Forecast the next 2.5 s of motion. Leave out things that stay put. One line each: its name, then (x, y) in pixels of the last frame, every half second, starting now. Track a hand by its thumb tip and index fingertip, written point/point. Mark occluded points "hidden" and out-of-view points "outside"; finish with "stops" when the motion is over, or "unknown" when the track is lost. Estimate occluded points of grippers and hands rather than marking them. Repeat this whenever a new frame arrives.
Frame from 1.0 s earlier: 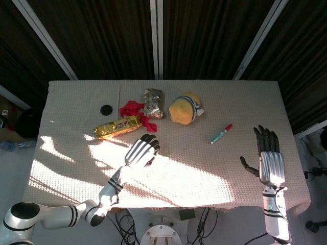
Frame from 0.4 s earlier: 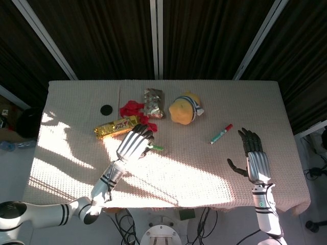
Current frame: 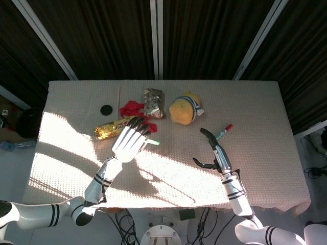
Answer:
right robot hand: (194, 158)/(201, 130) (165, 154)/(163, 132) (160, 149)/(157, 137) (161, 148)/(158, 140) (161, 148)/(160, 143) (162, 148)/(161, 143)

